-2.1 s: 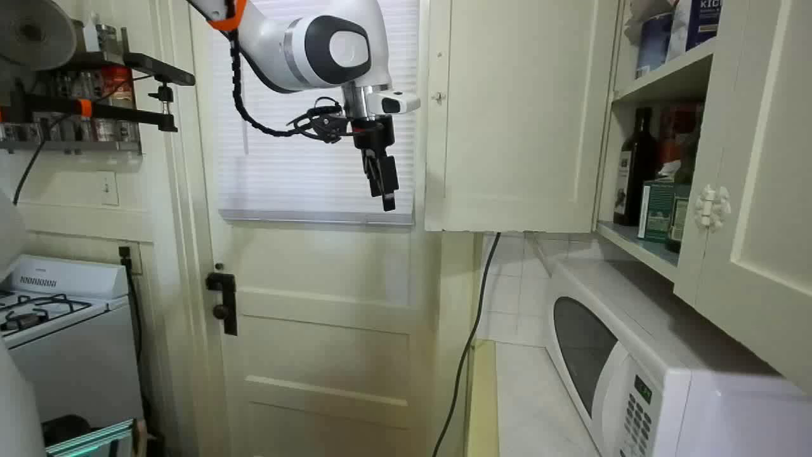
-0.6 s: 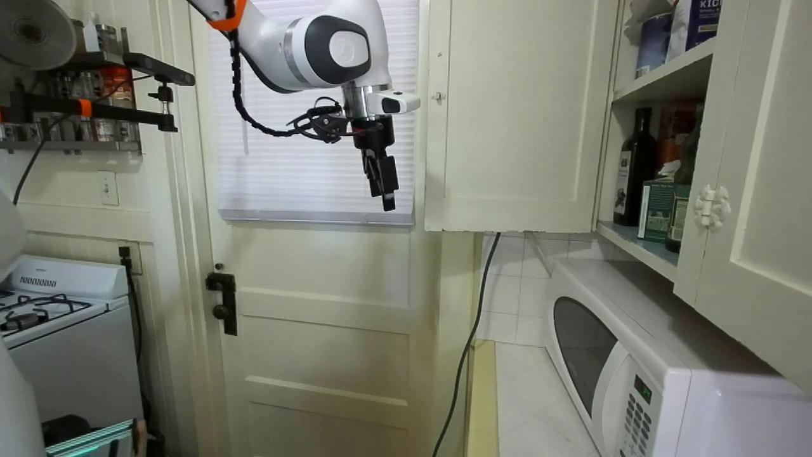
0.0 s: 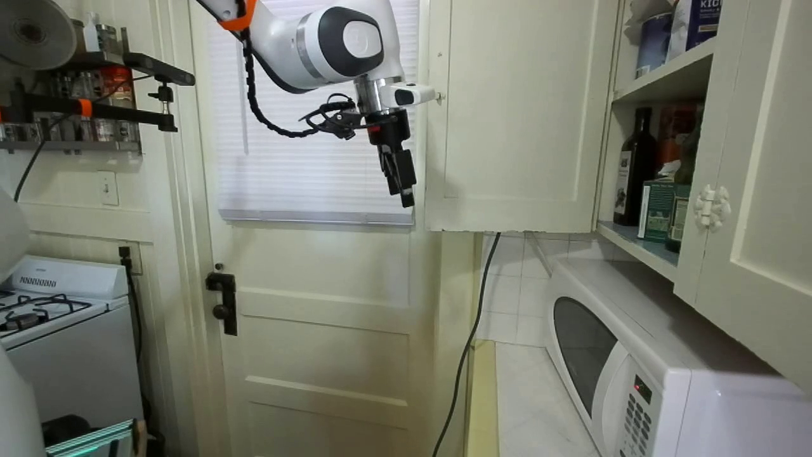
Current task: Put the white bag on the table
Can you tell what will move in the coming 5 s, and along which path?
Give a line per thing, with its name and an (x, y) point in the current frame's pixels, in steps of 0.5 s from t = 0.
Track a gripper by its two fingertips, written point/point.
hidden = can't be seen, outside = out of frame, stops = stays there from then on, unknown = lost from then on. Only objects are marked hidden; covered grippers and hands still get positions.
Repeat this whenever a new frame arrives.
white and blue coffee bag: (695, 11) (695, 11) (695, 11) (695, 11) (695, 11) (695, 11) (695, 11) (695, 11) (693, 12) (690, 13) (657, 14)
gripper: (410, 206)/(397, 195) (460, 185)/(444, 178) (513, 123)/(489, 127) (576, 55)/(541, 74) (614, 16)/(574, 41) outside/(595, 15) outside outside outside outside outside

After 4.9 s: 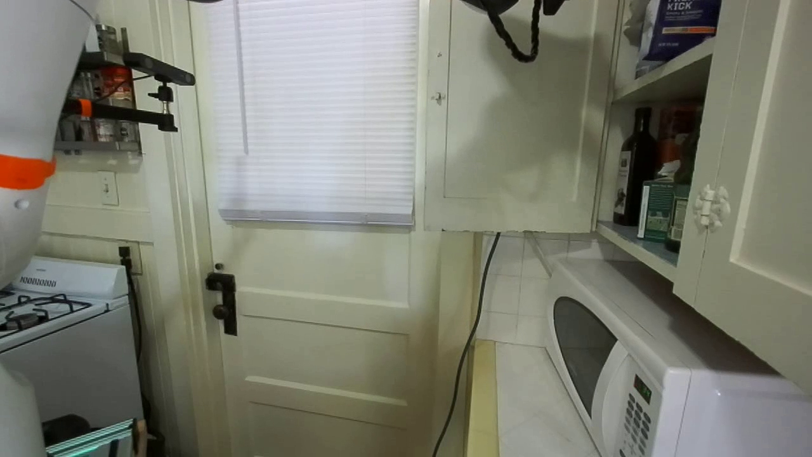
white and blue coffee bag: (676, 14) (606, 16) (568, 39) (547, 67) (526, 95) (526, 134) (530, 174) (529, 188) (524, 248) (523, 277) (525, 295)
gripper: outside outside outside (556, 56)/(552, 56) (548, 67)/(544, 67) (558, 98)/(554, 98) (553, 143)/(548, 142) (550, 151)/(546, 150) (522, 209)/(518, 208) (539, 235)/(534, 234) (536, 247)/(531, 245)

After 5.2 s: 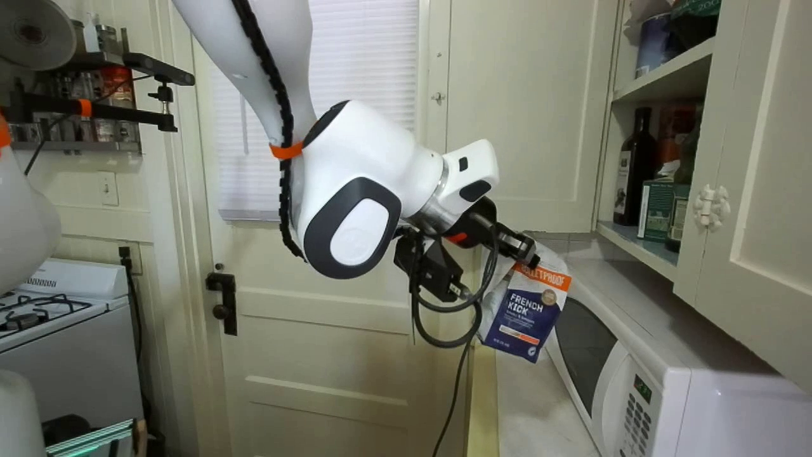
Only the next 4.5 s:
white and blue coffee bag: (525, 305) (525, 317) (524, 330) (527, 359) (535, 393) (547, 418) (553, 433) (554, 442) stops
gripper: (531, 263)/(527, 262) (530, 290)/(526, 288) (531, 288)/(526, 286) (530, 321)/(526, 319) (541, 348)/(536, 346) (556, 367)/(552, 365) (559, 396)/(553, 392) (566, 402)/(538, 383) (552, 366)/(512, 340) (499, 347)/(464, 318)

